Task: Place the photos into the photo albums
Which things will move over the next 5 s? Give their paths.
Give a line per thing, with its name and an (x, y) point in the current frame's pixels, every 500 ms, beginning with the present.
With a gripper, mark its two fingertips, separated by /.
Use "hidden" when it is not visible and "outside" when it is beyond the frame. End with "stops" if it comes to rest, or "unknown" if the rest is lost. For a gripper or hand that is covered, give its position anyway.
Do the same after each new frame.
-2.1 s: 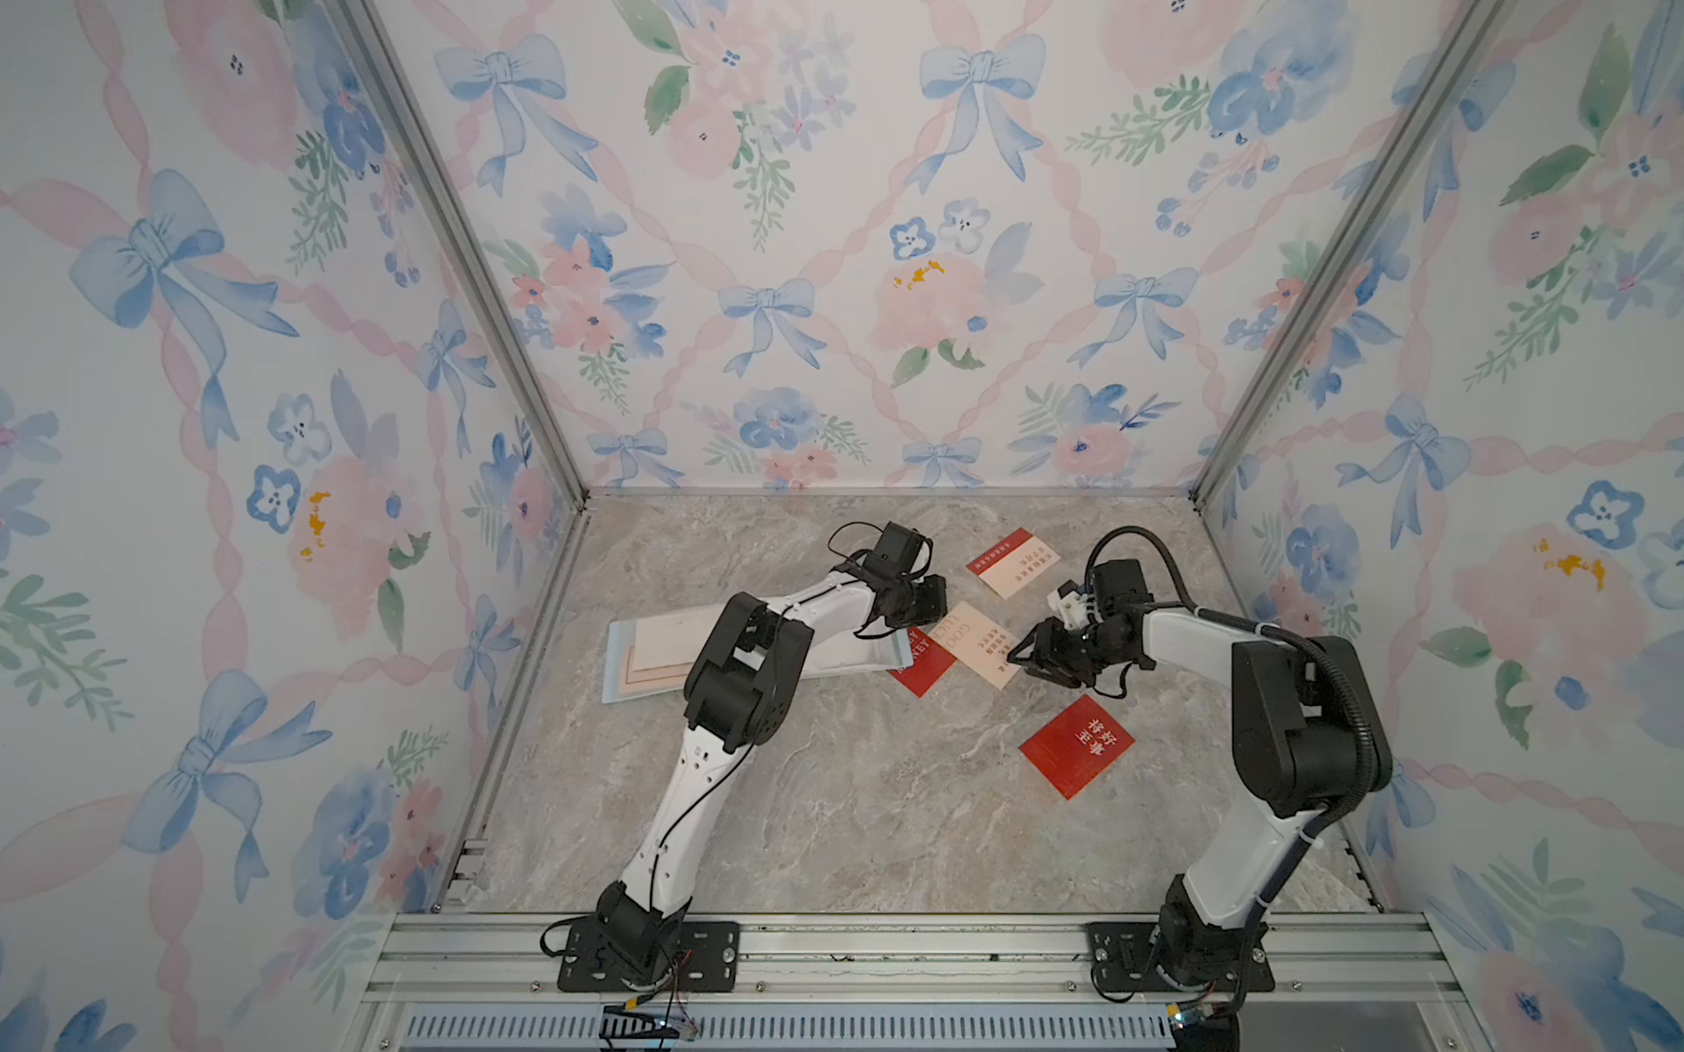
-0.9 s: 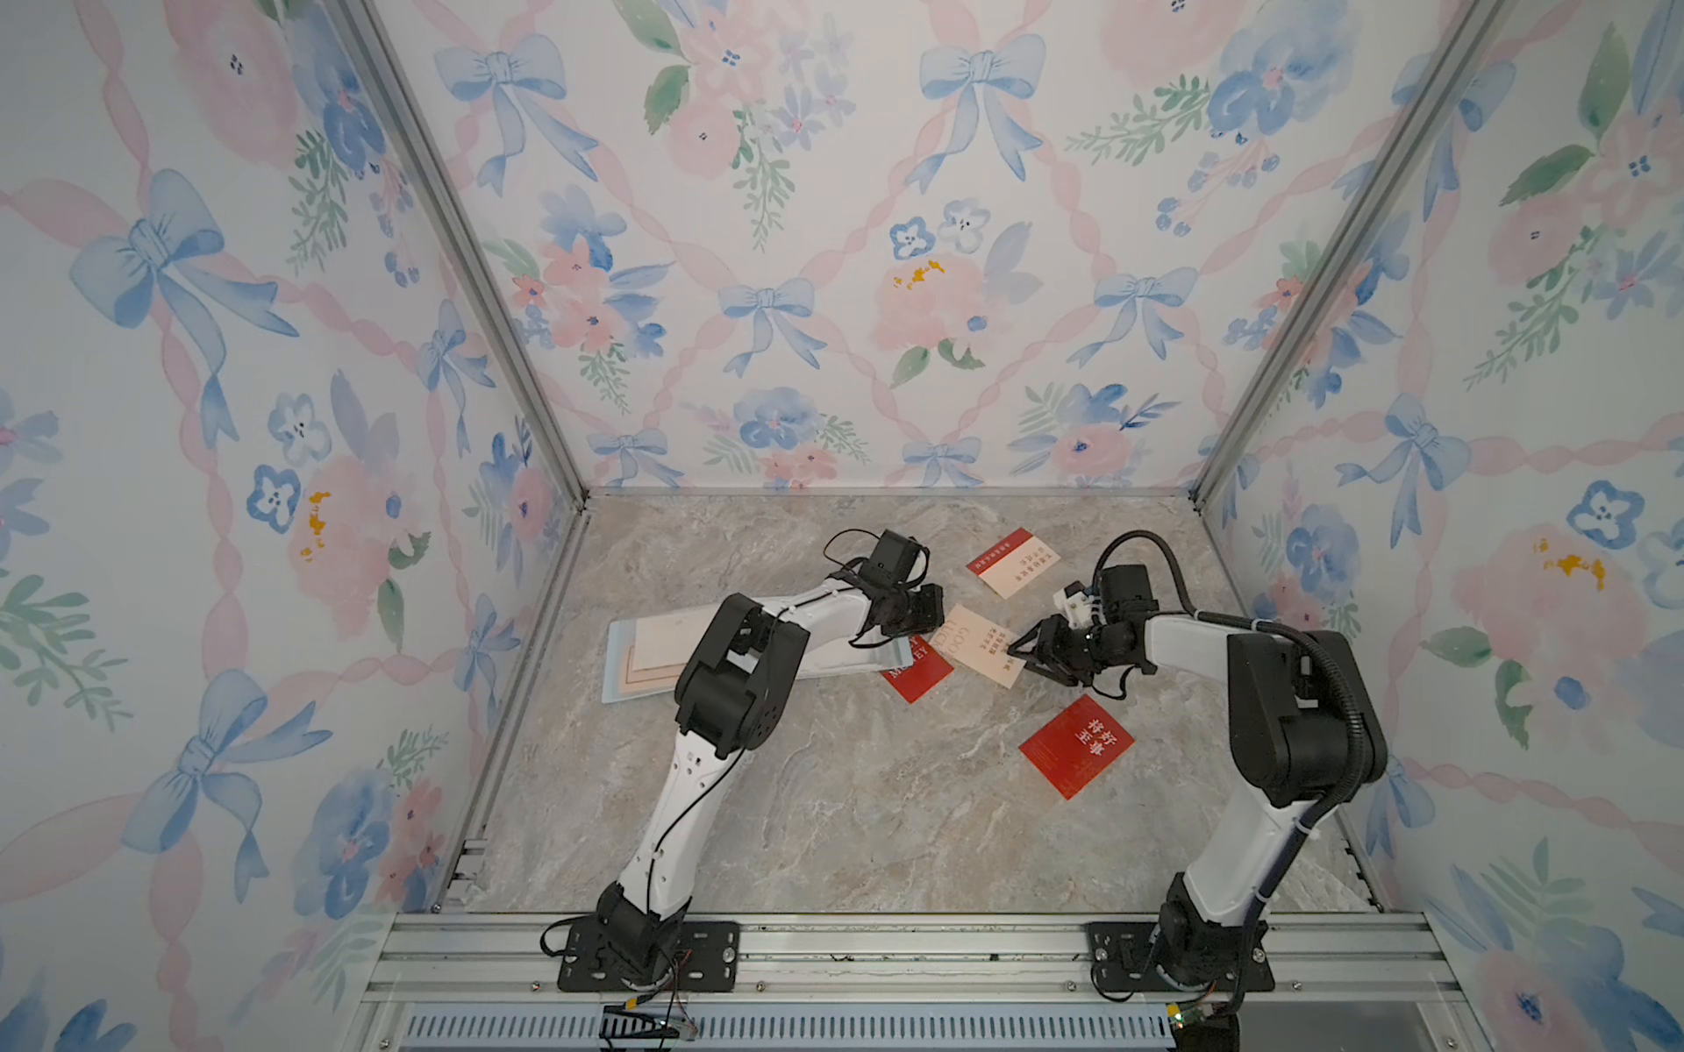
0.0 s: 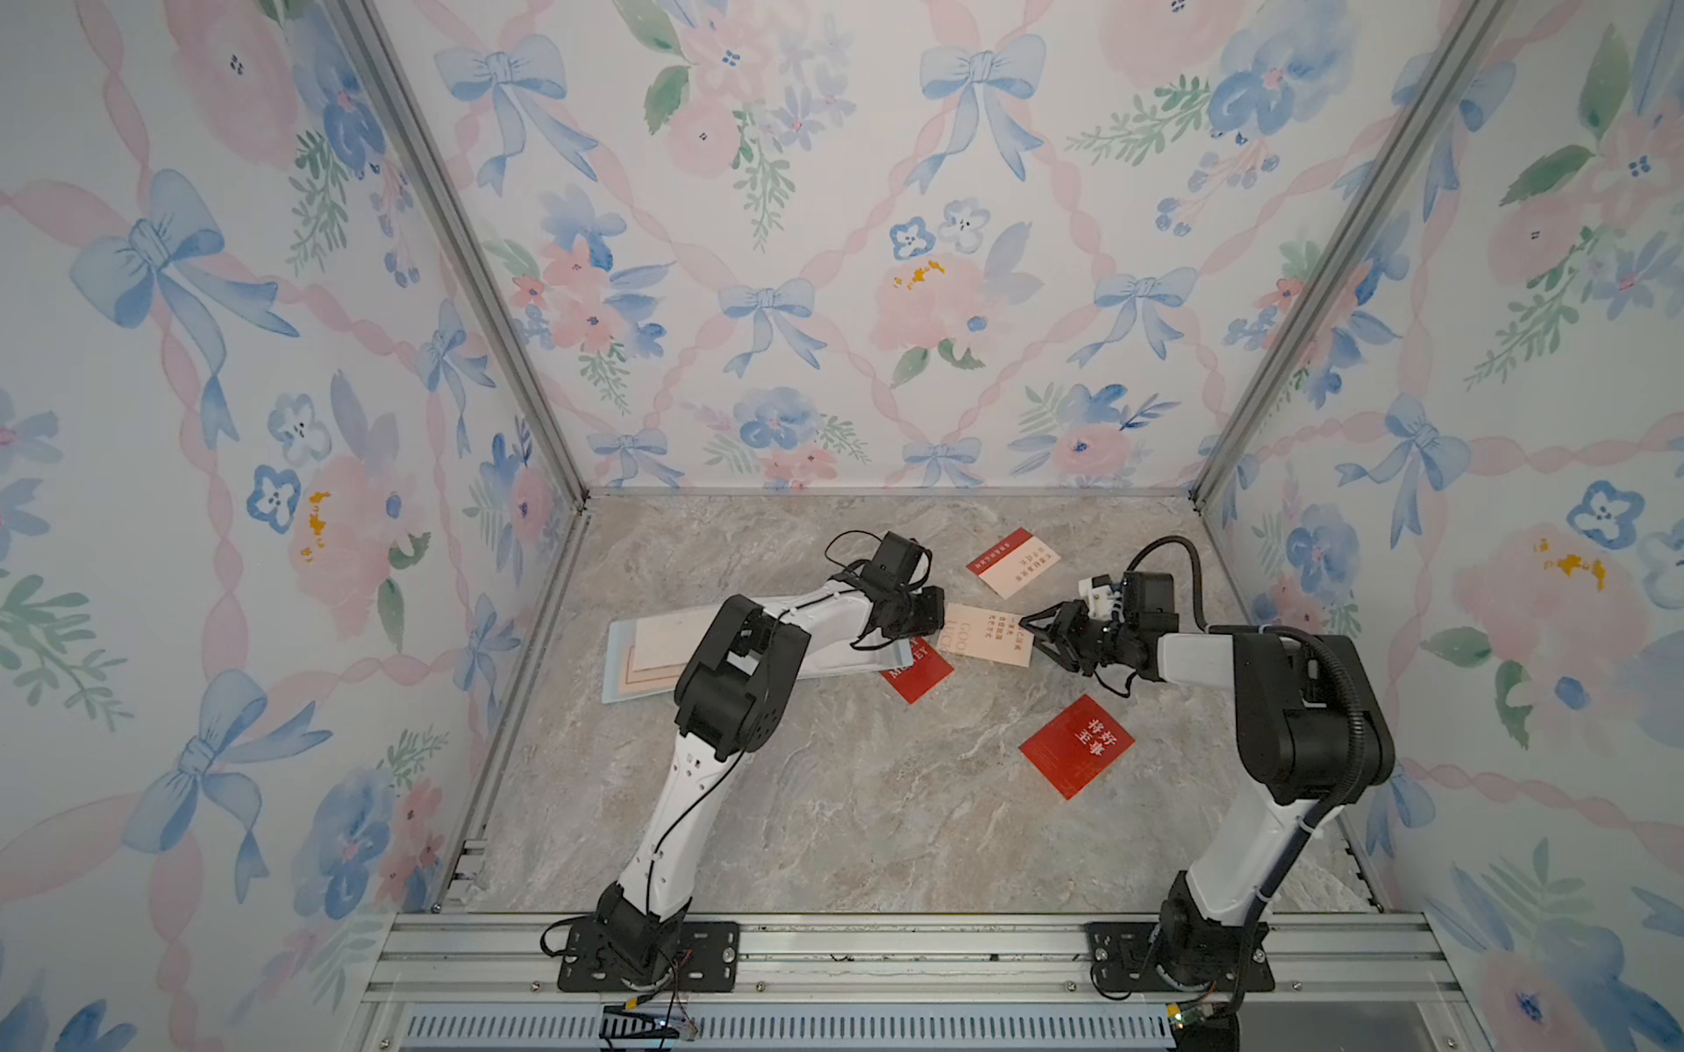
cream photo card with red text: (984, 634) (990, 637) (997, 642) (1007, 639) (1010, 634) (992, 615) (908, 586) (824, 608) (776, 621) stops
robot's left gripper: (945, 623)/(946, 623) (957, 632)/(958, 632) (956, 632)/(956, 632) (937, 609)/(937, 609) (871, 576)/(871, 576) (766, 585)/(767, 585) (682, 627)/(683, 627) (663, 634)/(664, 633) (639, 650)/(640, 650) (607, 665)/(608, 664) (593, 673)/(595, 671)
robot's right gripper: (1020, 623)/(1029, 640) (1012, 618)/(1021, 634) (1022, 639)/(1024, 641) (1027, 634)/(1028, 634) (1025, 627)/(1026, 627) (1005, 609)/(1006, 609) (922, 579)/(922, 580) (837, 595)/(837, 595) (790, 608)/(791, 608) (795, 609)/(795, 609) (800, 617)/(801, 617)

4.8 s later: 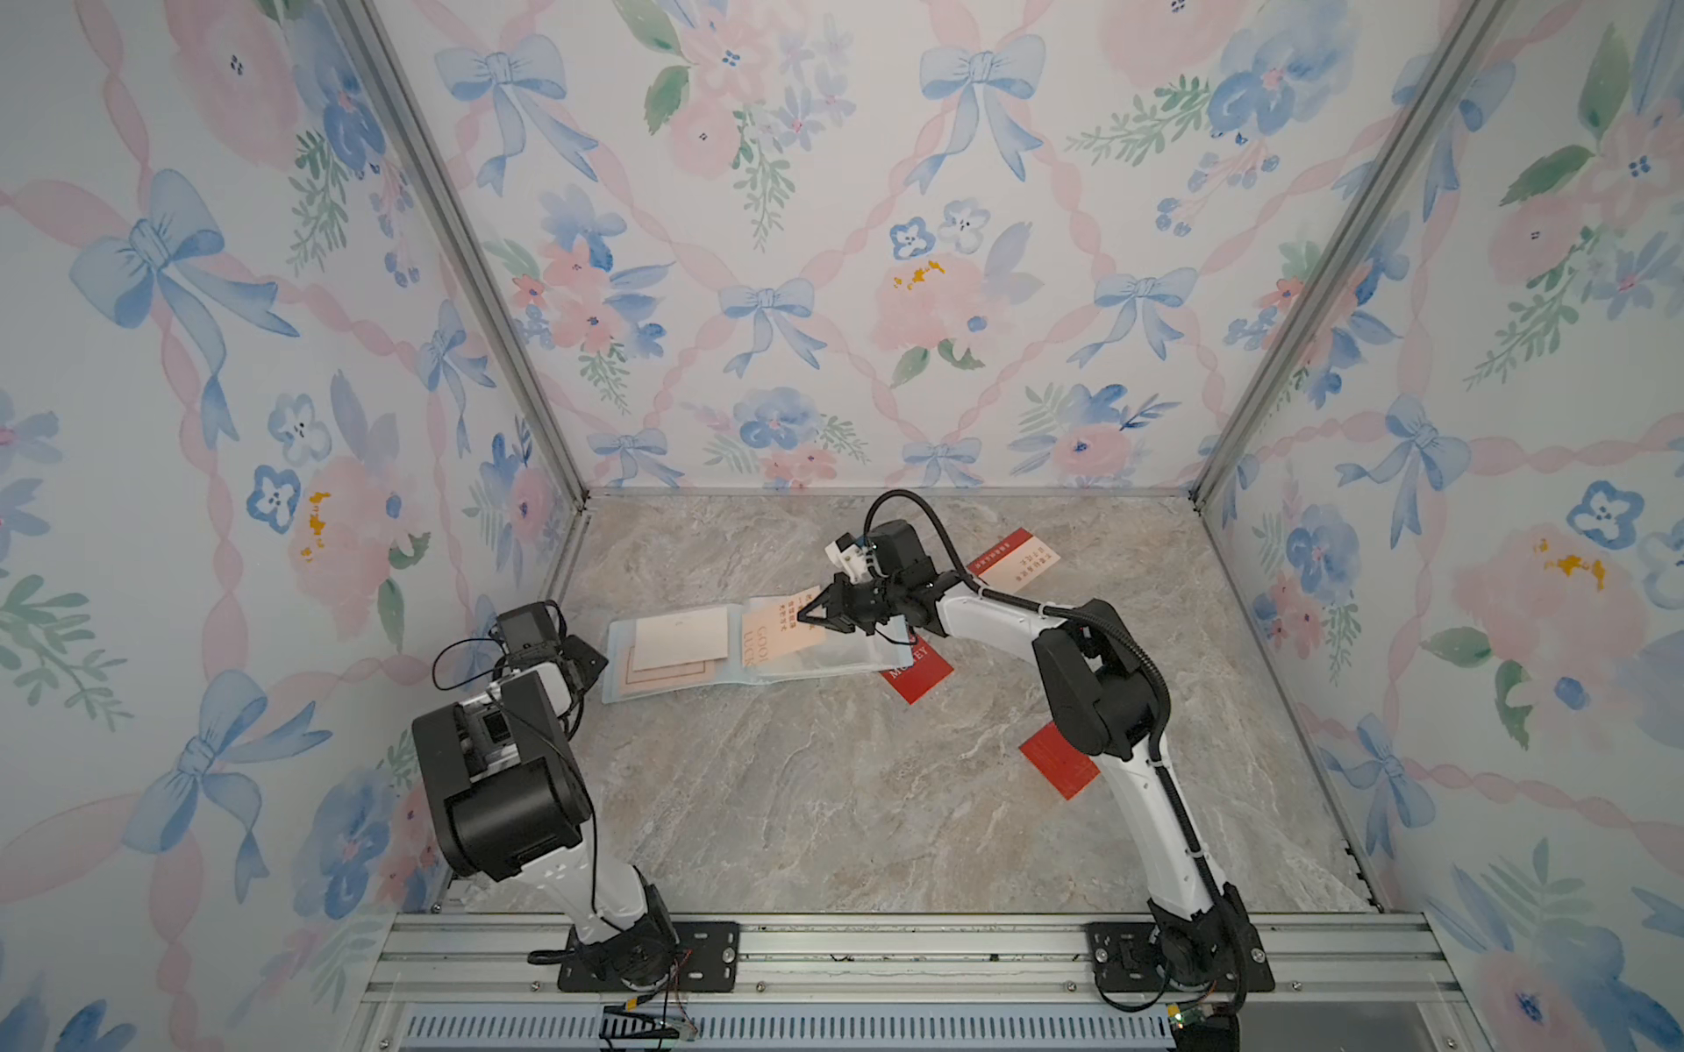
cream photo card with red text: (787, 626) (783, 626) (778, 625) (768, 629) (766, 631) (743, 635) (728, 636) stops
robot's left gripper: (580, 672)/(582, 670) (597, 669)/(599, 666) (600, 668)/(602, 666) (602, 667)/(604, 665) (605, 666)/(606, 664) (609, 665)/(610, 664) (612, 665)/(613, 663) stops
robot's right gripper: (800, 616)/(800, 616) (798, 612)/(799, 612) (795, 620)/(796, 621) (780, 622)/(781, 622) (780, 626)/(780, 627) (754, 627)/(755, 627) (740, 629)/(741, 629) (740, 637)/(746, 640) (765, 625)/(779, 629) (780, 629)/(790, 632) (775, 635)/(784, 637)

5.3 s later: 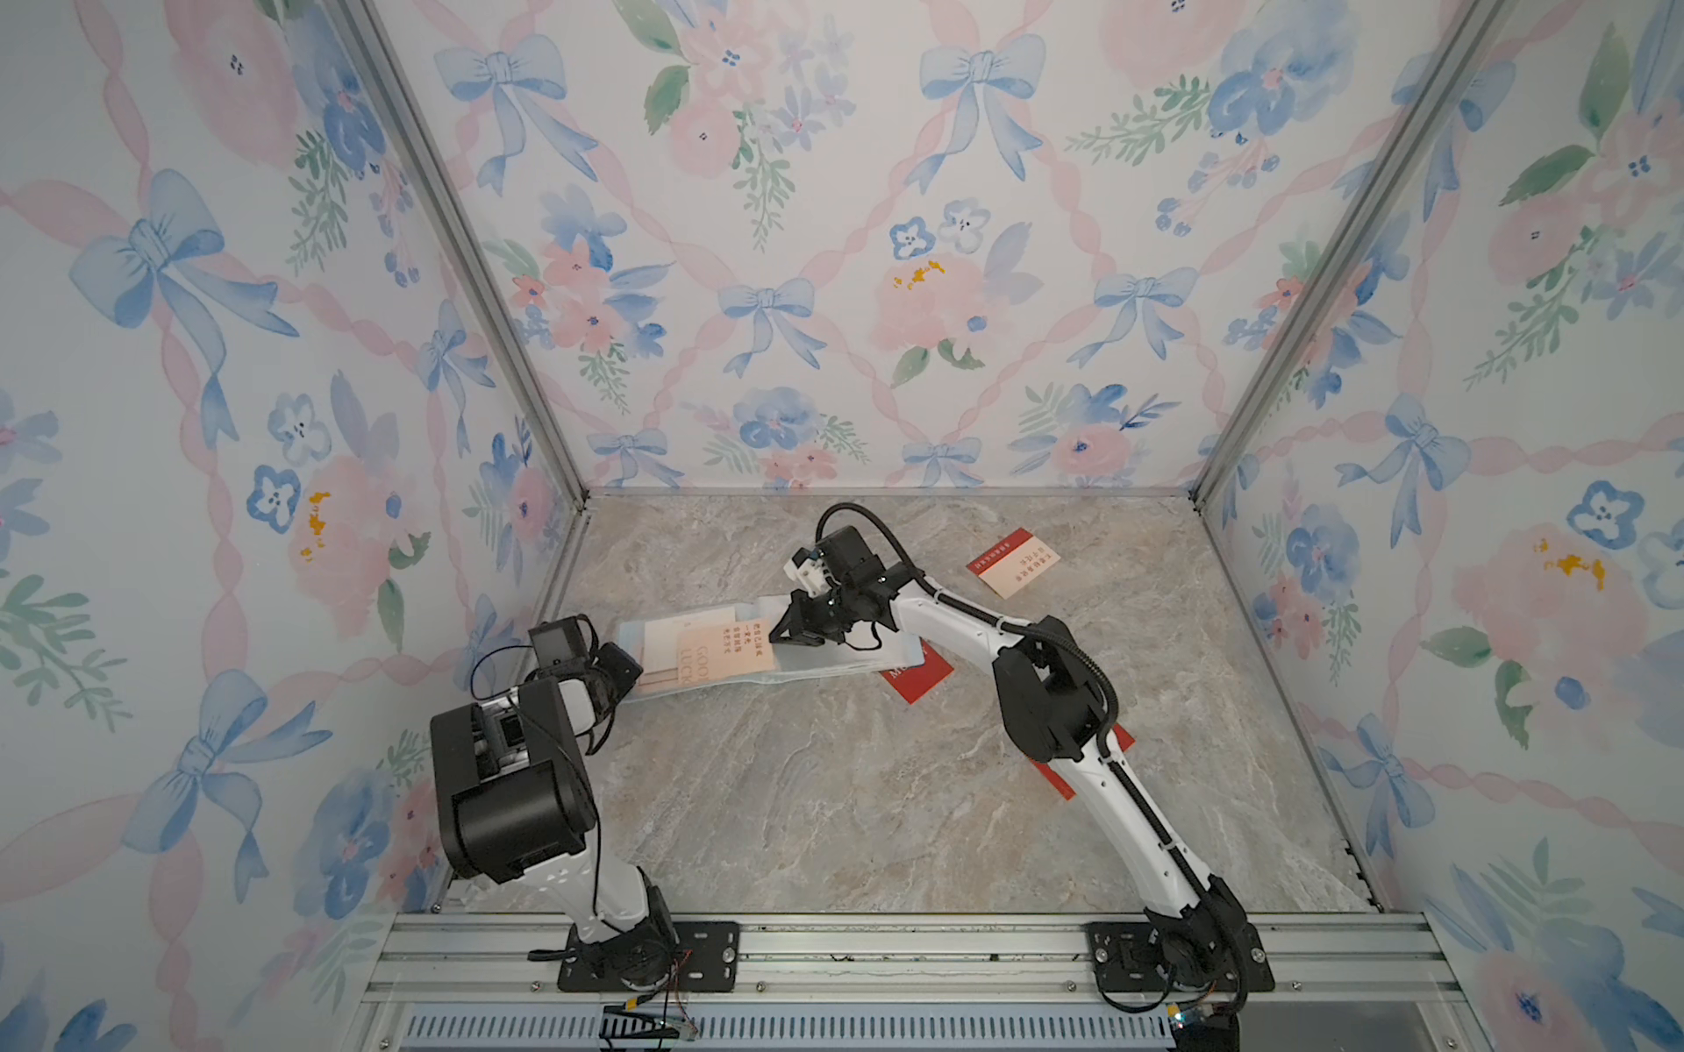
cream photo card with red text: (724, 647) (705, 645) (694, 650) stops
robot's left gripper: (624, 673)/(626, 671) (627, 671)/(629, 669) (627, 671)/(629, 669) (628, 676)/(629, 675) (609, 667)/(612, 664) (620, 650)/(623, 647) (703, 642)/(706, 640) (799, 652)/(802, 651) (866, 648)/(870, 649) (950, 705)/(953, 705) (987, 705)/(989, 706)
robot's right gripper: (769, 639)/(770, 639) (753, 645)/(753, 645) (736, 649)/(736, 649) (734, 652)/(734, 653) (734, 655)/(737, 656) (738, 638)/(744, 640) (797, 636)/(802, 638) (886, 638)/(893, 640) (931, 626)/(938, 629) (1005, 666)/(1015, 671) (1074, 738)/(1103, 755)

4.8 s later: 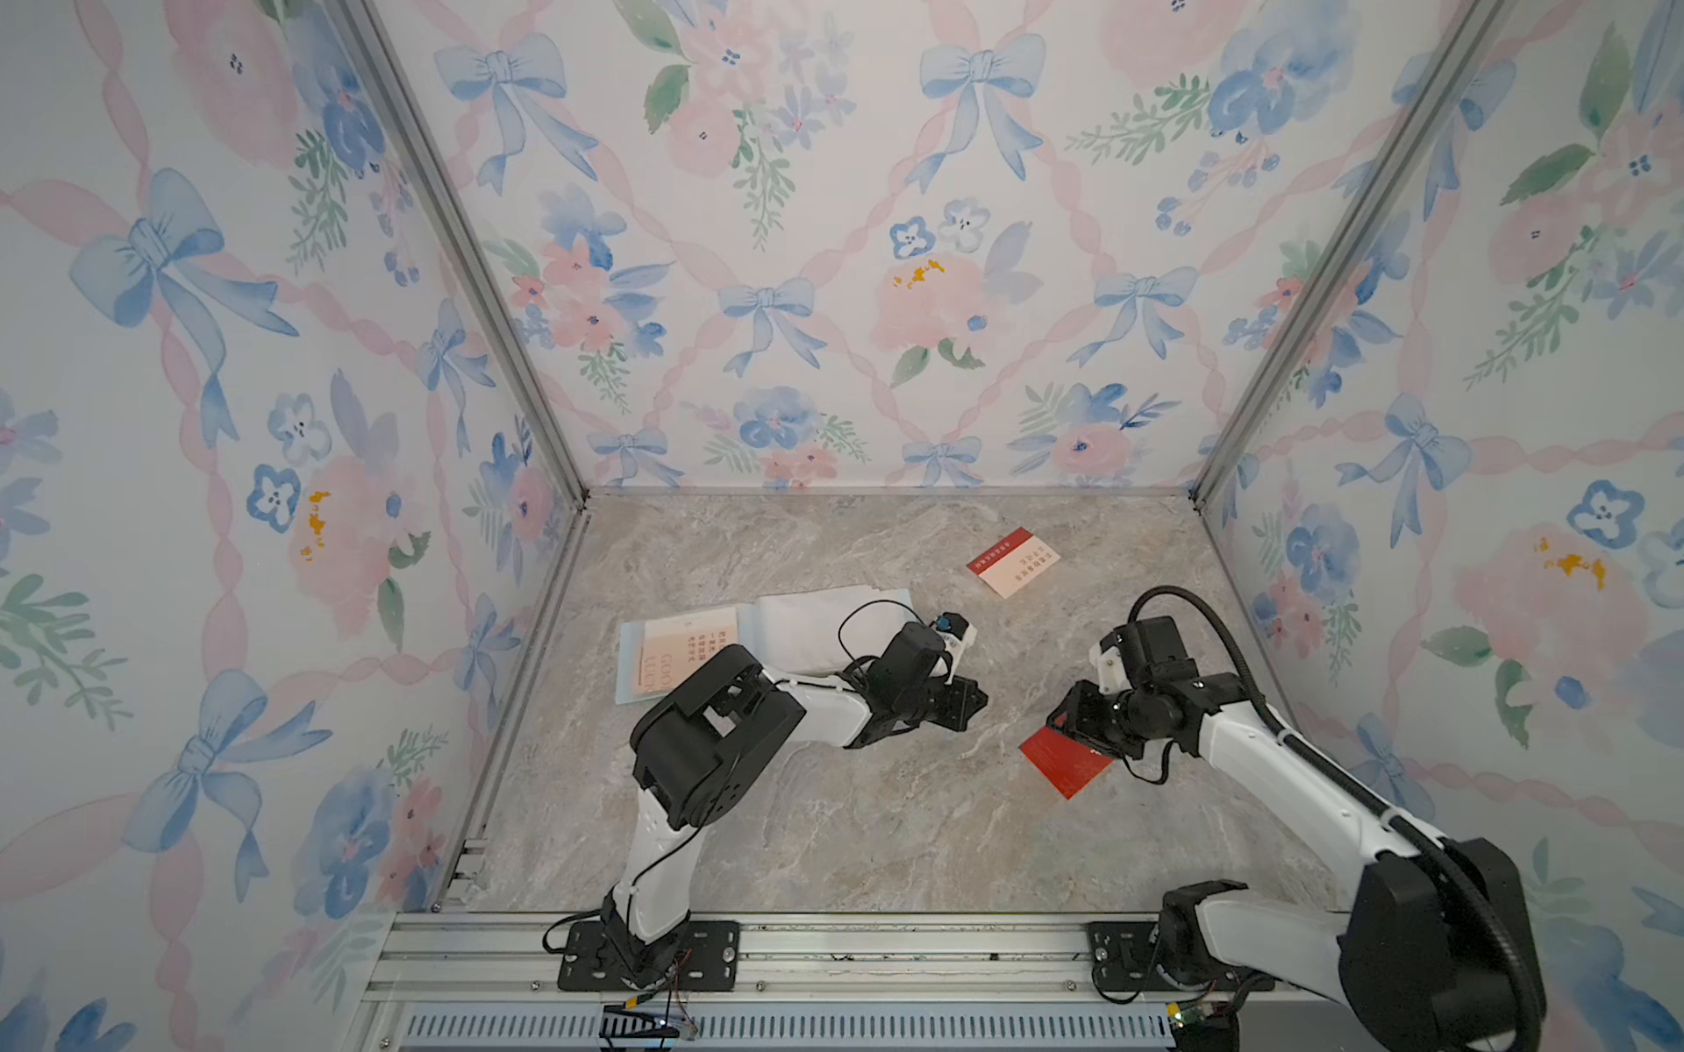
red photo card with white characters: (1076, 747) (1076, 747) (1054, 734) (1011, 705) (987, 688) (983, 686) (979, 684) (942, 714) (913, 739) stops
robot's left gripper: (985, 701)/(988, 702) (989, 706)/(991, 707) (987, 709)/(989, 710) (979, 712)/(980, 713) (965, 701)/(968, 702) (962, 706)/(965, 707) (950, 712)/(953, 713) (924, 712)/(927, 713) (868, 714)/(871, 713) (860, 757)/(864, 756) (852, 755)/(866, 753)
robot's right gripper: (1049, 722)/(1070, 733) (1082, 762)/(1110, 784) (1062, 757)/(1088, 779) (989, 708)/(1012, 725) (972, 673)/(993, 690) (986, 617)/(1012, 625) (985, 644)/(1010, 650) (964, 709)/(991, 711) (958, 704)/(983, 710) (950, 720)/(974, 721) (945, 726)/(969, 727)

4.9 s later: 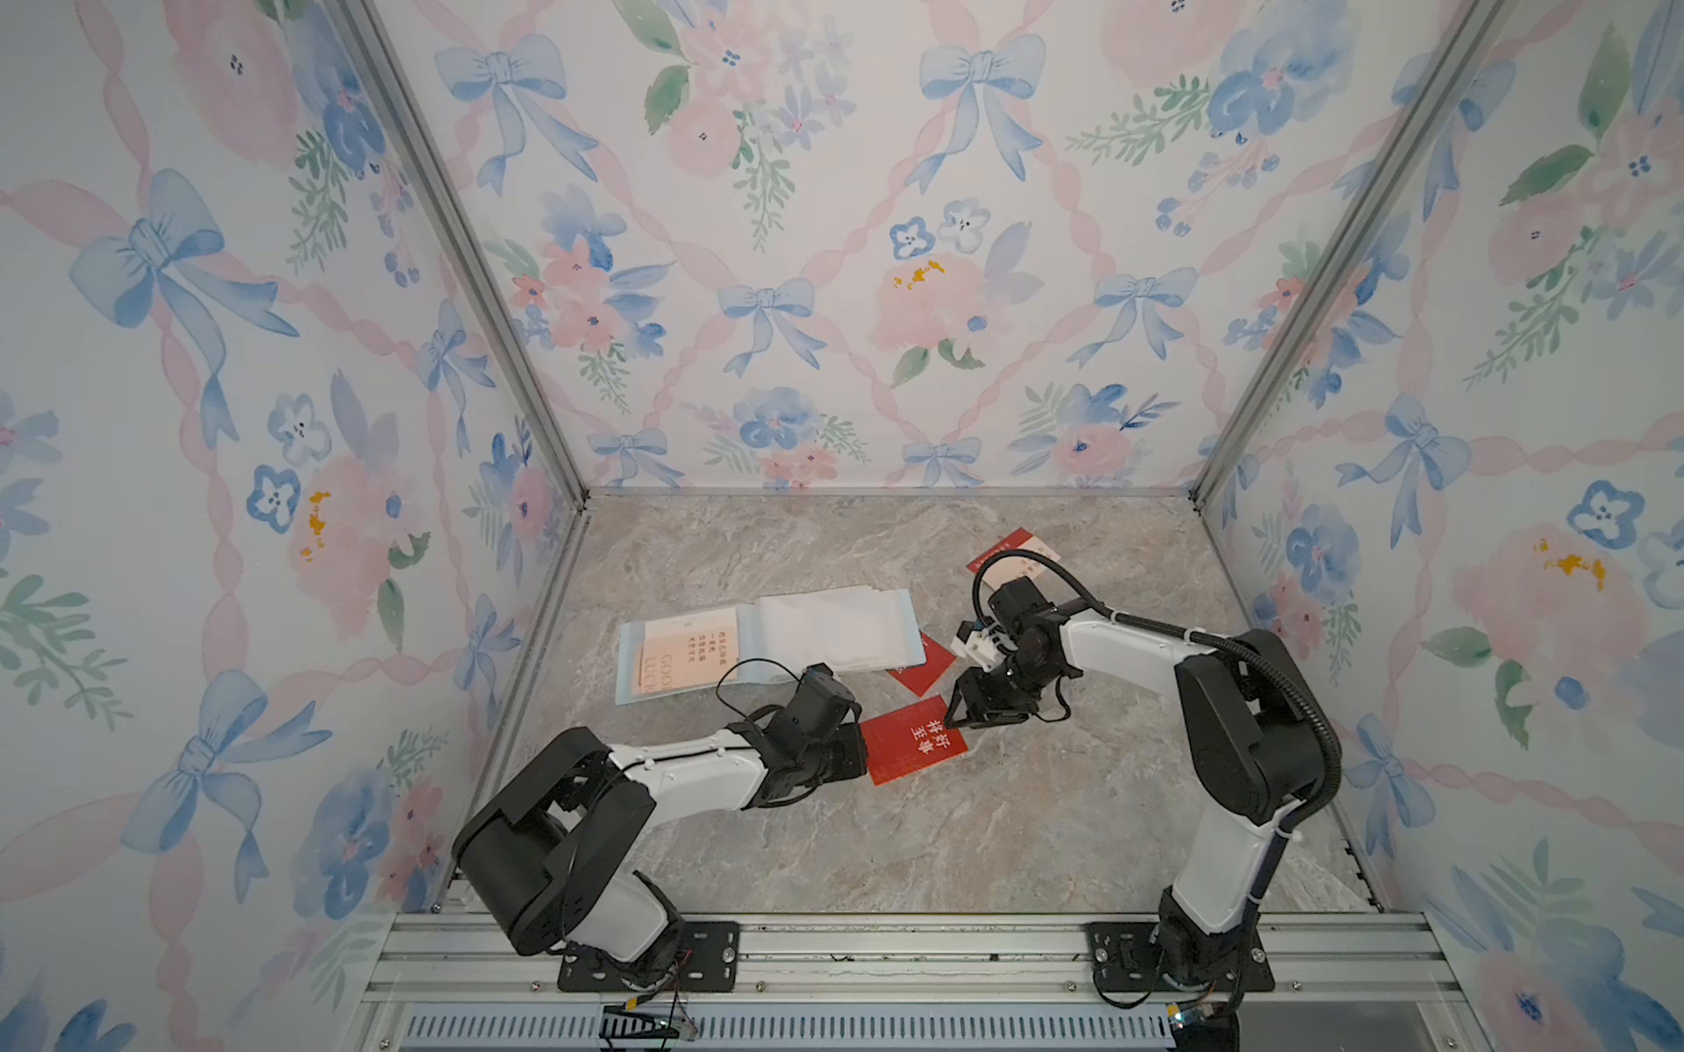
red photo card with white characters: (913, 739) (909, 736) (904, 733) (903, 729) (906, 723) (909, 710) (914, 675) (920, 644) (925, 632) (930, 624) (927, 605)
robot's left gripper: (853, 755)/(866, 753) (853, 755)/(867, 752) (860, 750)/(873, 748) (860, 750)/(872, 747) (857, 747)/(870, 744) (835, 727)/(849, 723) (827, 679)/(841, 674) (826, 644)/(839, 638) stops
robot's right gripper: (946, 726)/(971, 726) (934, 724)/(958, 724) (919, 719)/(940, 722) (918, 701)/(935, 709) (926, 706)/(932, 709) (935, 697)/(936, 697) (940, 656)/(941, 656) (955, 629)/(955, 629) (959, 620)/(959, 620) (963, 615)/(963, 616) (962, 597)/(962, 597)

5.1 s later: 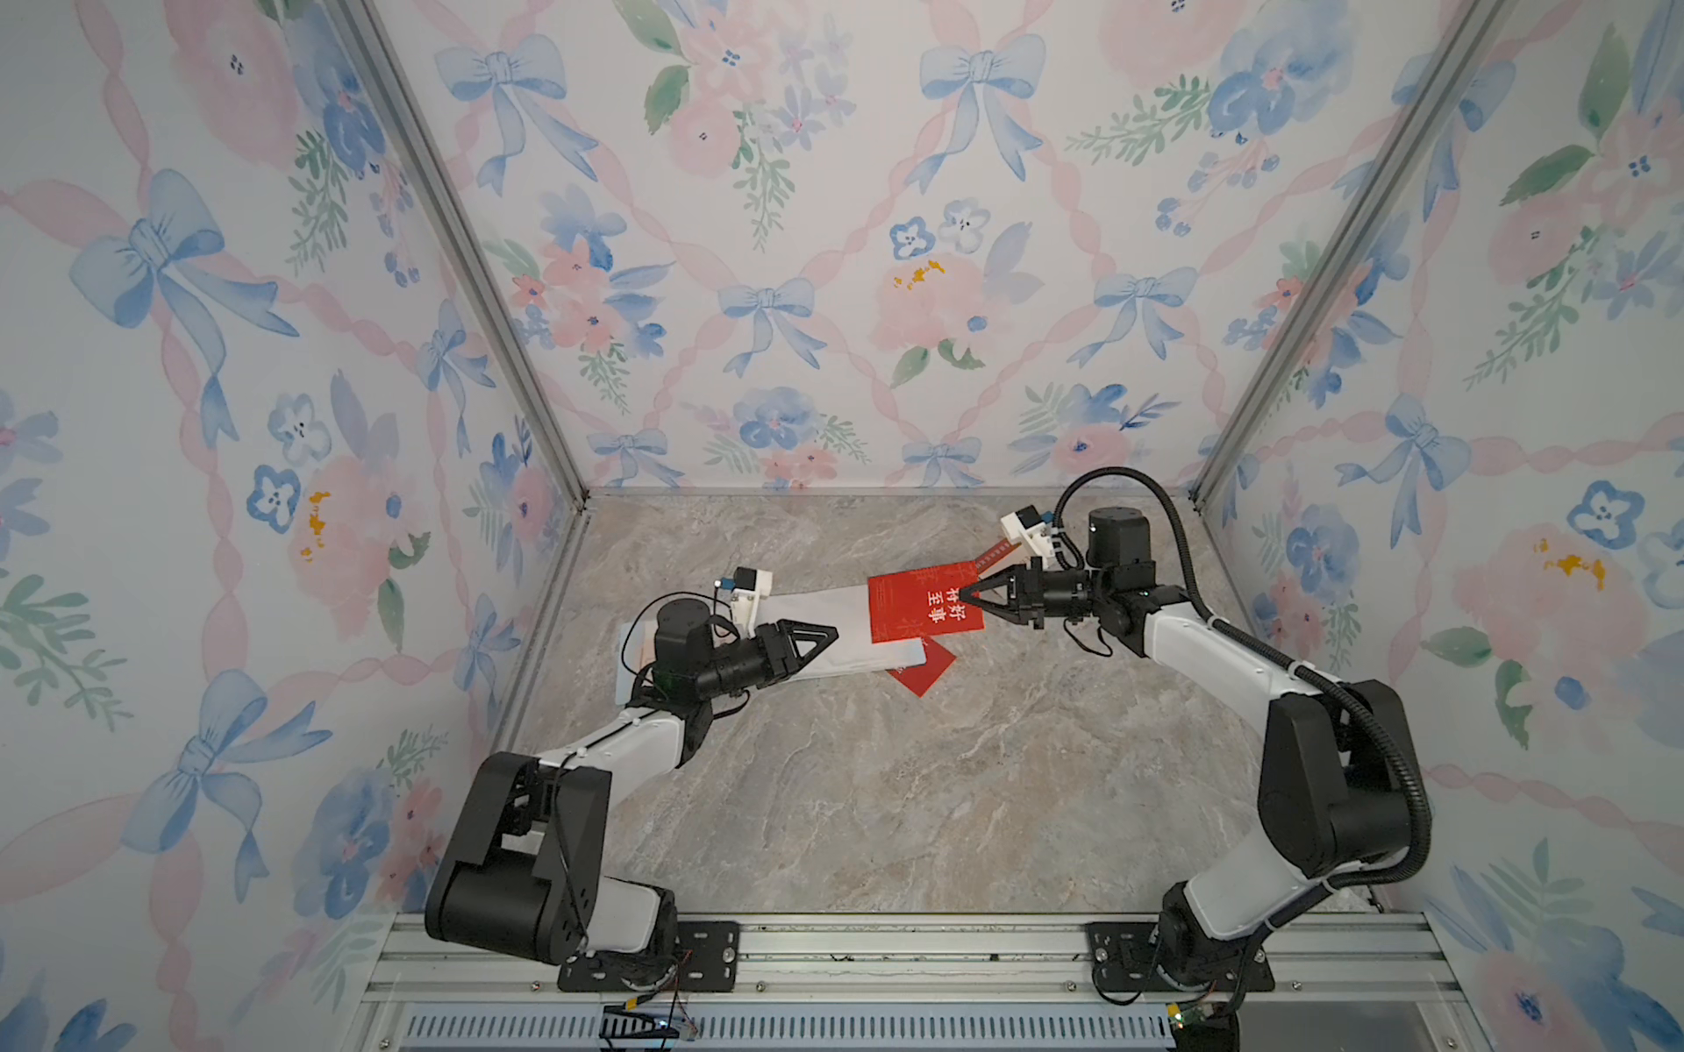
red photo card with white characters: (926, 602) (879, 626) (833, 627) (787, 628) (698, 629) (707, 629) (720, 634) (728, 642) (737, 642) (755, 638) (772, 630)
robot's left gripper: (827, 642)/(836, 635) (831, 637)/(839, 631) (833, 633)/(835, 632) (771, 629)/(771, 628) (684, 626)/(685, 625) (692, 623)/(692, 623) (701, 632)/(702, 631) (706, 640)/(706, 639) (712, 646)/(712, 646) (728, 639)/(729, 639) (748, 630)/(749, 629)
robot's right gripper: (960, 596)/(960, 596) (915, 615)/(915, 615) (899, 618)/(899, 618) (906, 617)/(912, 623) (920, 622)/(927, 627) (929, 622)/(936, 628) stops

